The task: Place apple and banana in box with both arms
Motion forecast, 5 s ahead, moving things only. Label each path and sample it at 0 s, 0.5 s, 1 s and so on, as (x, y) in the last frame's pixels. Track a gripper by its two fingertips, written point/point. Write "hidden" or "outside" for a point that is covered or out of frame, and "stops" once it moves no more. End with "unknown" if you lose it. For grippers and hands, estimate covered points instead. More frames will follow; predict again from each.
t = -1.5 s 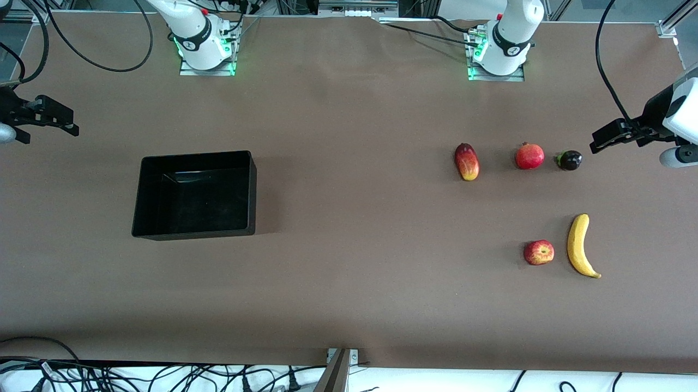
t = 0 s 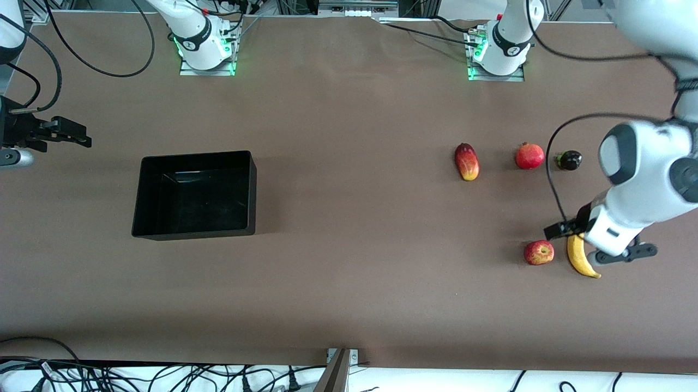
black box: (195, 195) (195, 195) (195, 195) (195, 195) (196, 195) (206, 198) (229, 204) (319, 200) (380, 208) (386, 211) (386, 211)
red-yellow apple: (539, 253) (539, 253) (539, 253) (539, 253) (537, 253) (533, 247) (524, 230) (471, 202) (425, 185) hidden hidden
robot's left gripper: (548, 237)/(581, 231) (534, 259)/(563, 253) (528, 259)/(557, 253) (525, 259)/(553, 253) (526, 260)/(545, 255) (526, 260)/(545, 255) (512, 237)/(533, 230) (457, 207)/(479, 200) (412, 189)/(433, 182) (378, 188)/(397, 182) (364, 193)/(382, 187)
robot's right gripper: (47, 147)/(88, 143) (53, 155)/(91, 152) (98, 189)/(130, 187) (128, 188)/(156, 186) (142, 187)/(152, 186) (148, 188)/(150, 188) (171, 192)/(173, 192) (268, 182)/(269, 182) (326, 192)/(327, 192) (320, 197)/(335, 198) (249, 198)/(283, 201)

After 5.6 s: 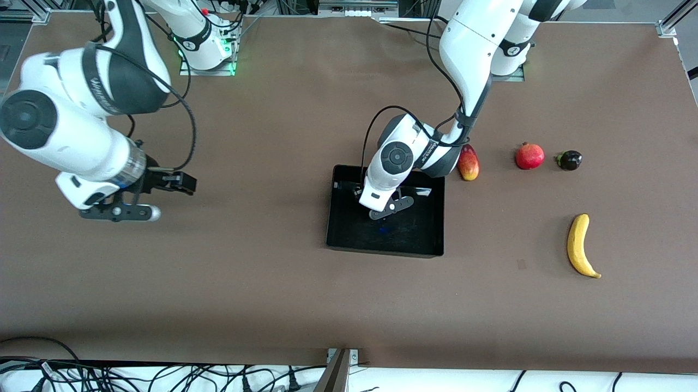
yellow banana: (579, 247) (579, 247) (579, 247) (579, 247) (579, 247) (580, 243) (581, 239) (540, 217) (456, 189) (428, 181) hidden
robot's left gripper: (361, 197)/(379, 190) (372, 201)/(399, 188) (461, 217)/(492, 204) (547, 231)/(579, 225) (573, 255)/(605, 253) (574, 256)/(604, 253) (576, 251)/(590, 250) (535, 226)/(547, 224) (438, 193)/(449, 191) (404, 189)/(415, 187) (398, 203)/(409, 201)
robot's right gripper: (152, 190)/(191, 191) (97, 168)/(139, 169) (77, 151)/(118, 149) (61, 138)/(105, 137) (62, 136)/(107, 136) (62, 136)/(106, 135) (62, 136)/(106, 135) (62, 136)/(107, 135) (62, 135)/(107, 134) (60, 135)/(104, 134) (51, 128)/(94, 130)

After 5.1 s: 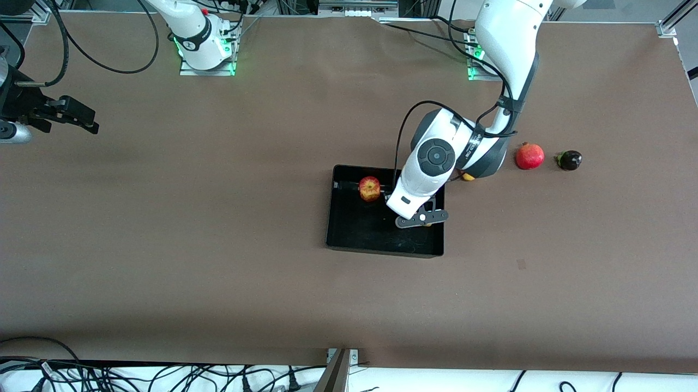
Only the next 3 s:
robot's left gripper: (397, 204)/(408, 203) (393, 214)/(404, 212) (394, 225)/(404, 222) (396, 230)/(409, 227) (390, 230)/(418, 221) (430, 195)/(464, 184) (542, 146)/(583, 139)

